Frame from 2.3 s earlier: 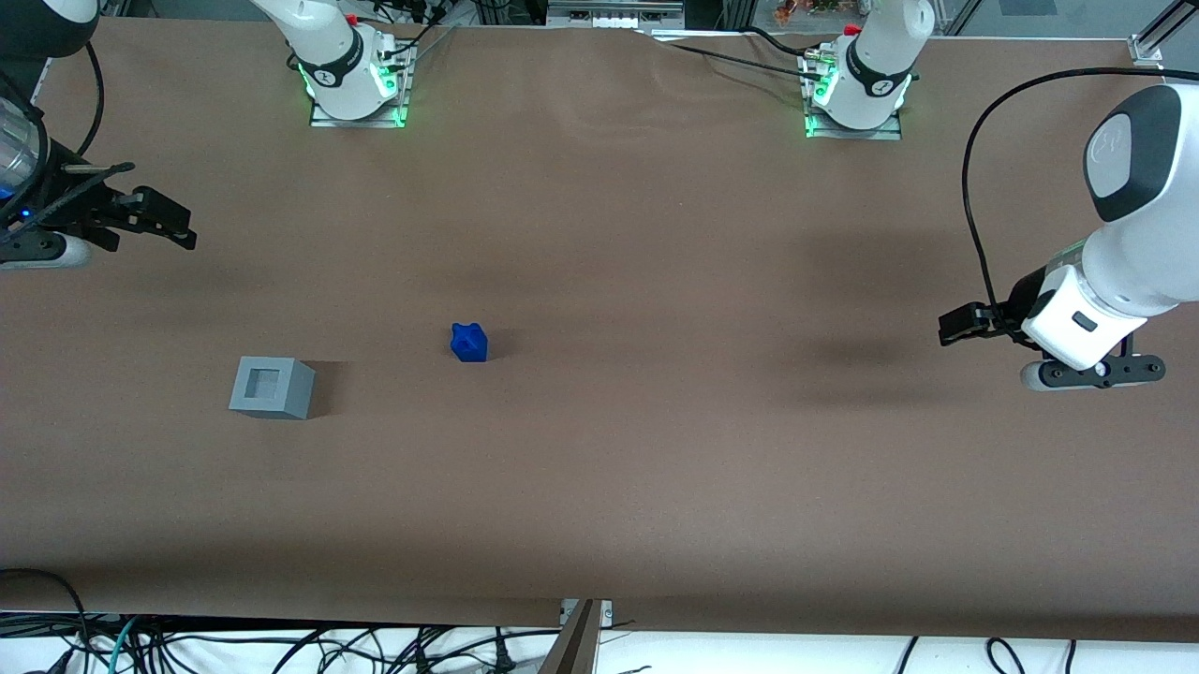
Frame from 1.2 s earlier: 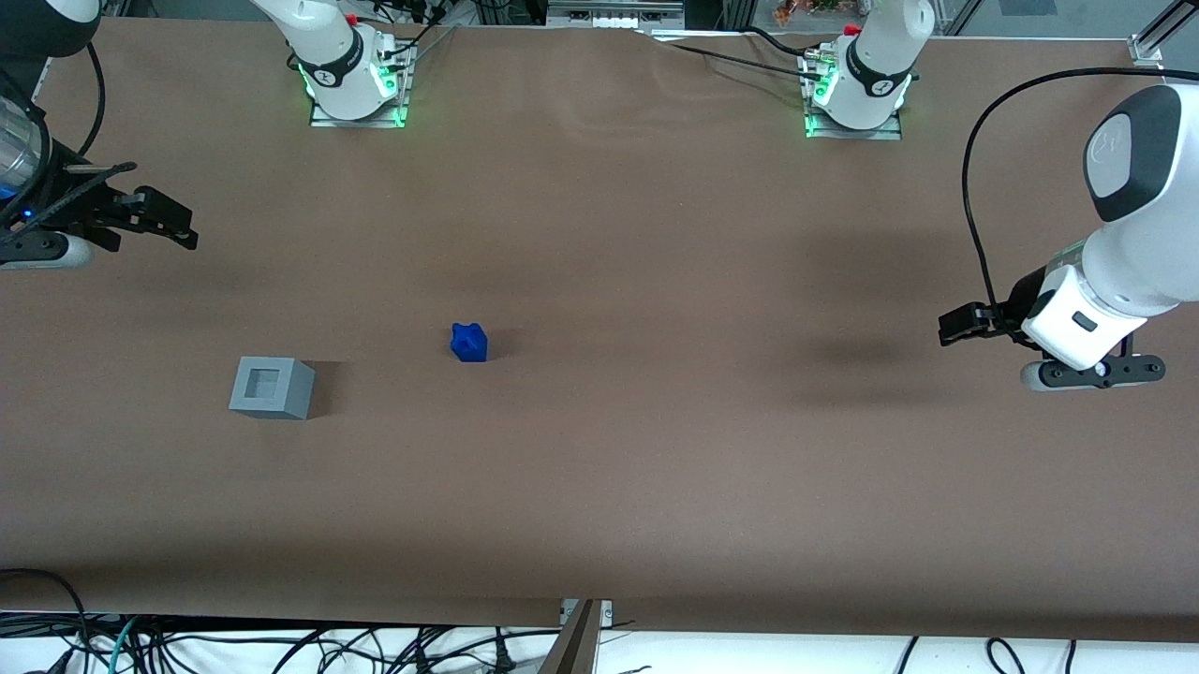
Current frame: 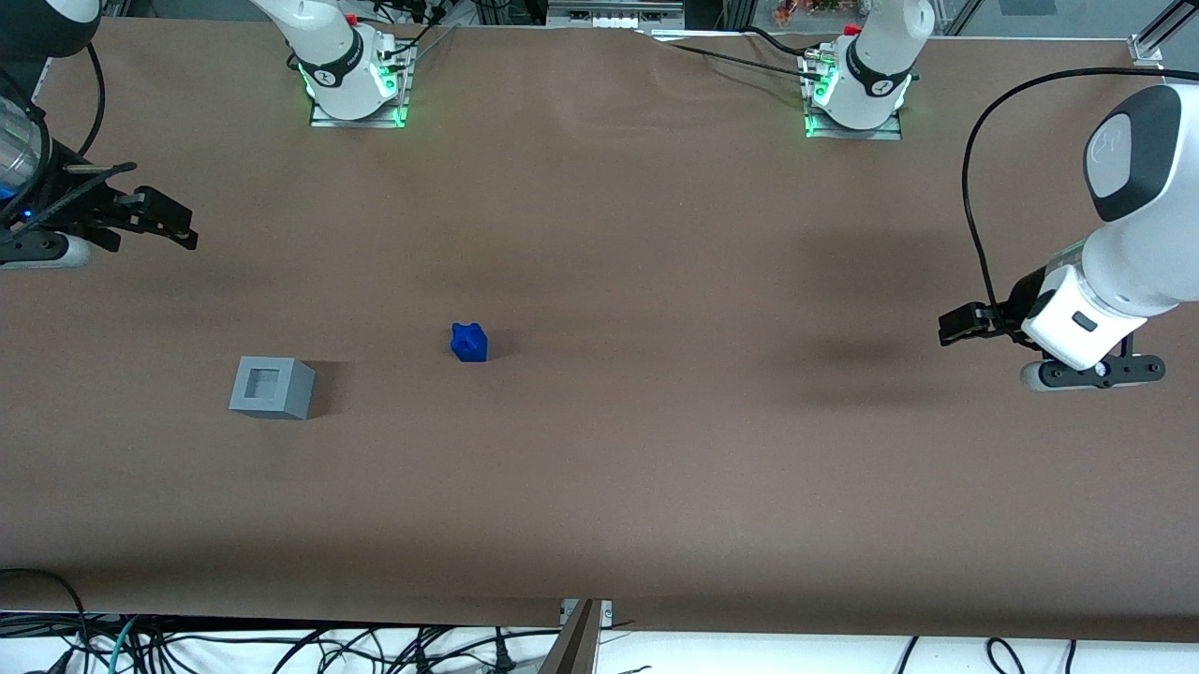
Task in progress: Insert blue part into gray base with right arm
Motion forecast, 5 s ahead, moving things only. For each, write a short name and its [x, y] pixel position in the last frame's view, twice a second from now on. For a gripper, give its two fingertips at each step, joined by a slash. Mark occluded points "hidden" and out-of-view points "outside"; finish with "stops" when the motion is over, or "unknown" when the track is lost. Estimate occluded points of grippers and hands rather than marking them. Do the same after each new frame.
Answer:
blue part: [468, 343] [468, 343] [468, 343] [468, 343] [468, 343] [468, 343] [468, 343] [468, 343] [468, 343] [465, 345] [393, 365]
gripper: [122, 246]/[191, 243] [122, 246]/[191, 243] [122, 246]/[191, 243] [122, 246]/[191, 243] [141, 246]/[211, 241] [293, 276]/[357, 266] [402, 329]/[458, 331] [448, 334]/[497, 336] [446, 337]/[491, 340] [457, 346]/[484, 346] [408, 356]/[437, 357]

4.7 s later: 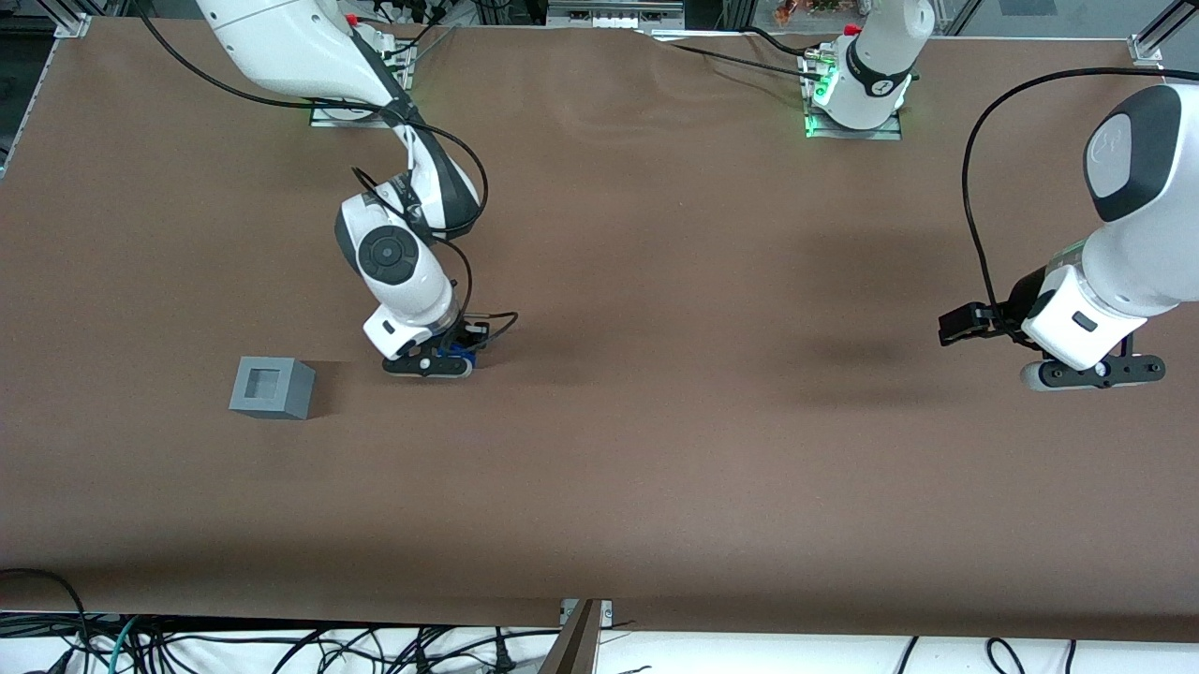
blue part: [459, 350] [340, 377] [261, 390] [240, 391] stops
gripper: [448, 350]/[474, 350] [347, 368]/[378, 370] [240, 384]/[271, 384] [247, 383]/[277, 383] [239, 380]/[269, 379] [240, 378]/[270, 376] [235, 378]/[265, 377] stops

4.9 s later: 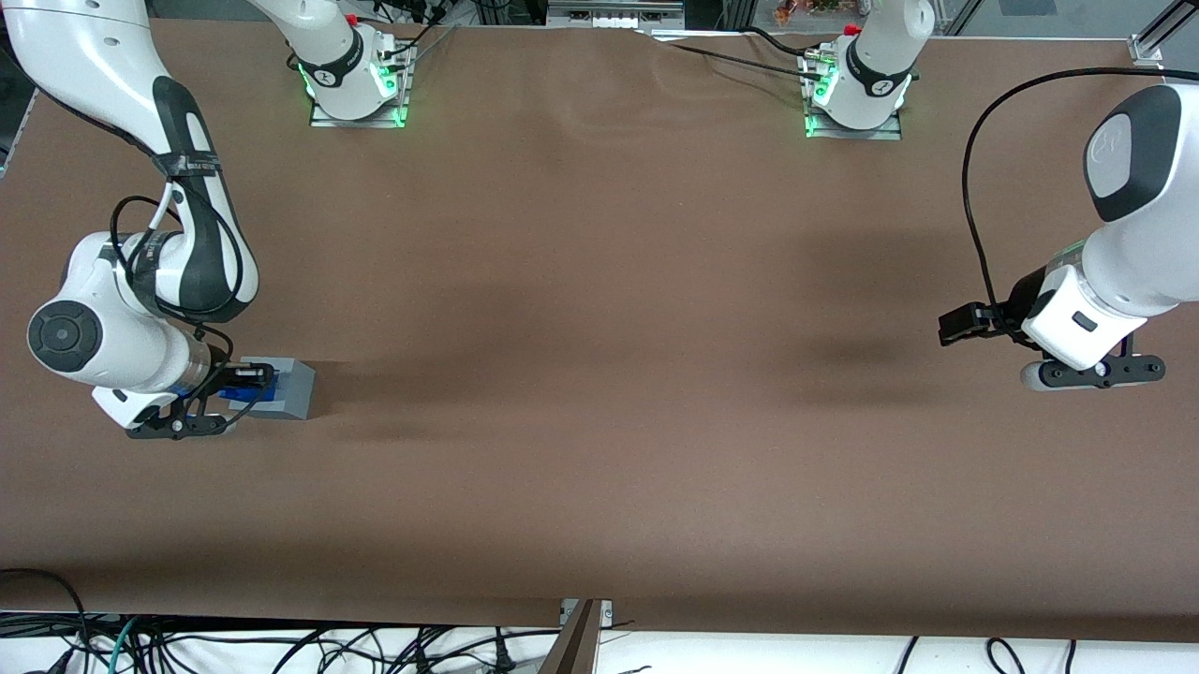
gripper: [238, 387]/[267, 385] [238, 386]/[267, 386] [238, 386]/[267, 386] [239, 384]/[268, 384] [242, 379]/[271, 379] [242, 379]/[271, 379] [242, 382]/[271, 381] [243, 382]/[272, 382] [223, 382]/[278, 381] [180, 342]/[242, 341] [93, 230]/[168, 229]

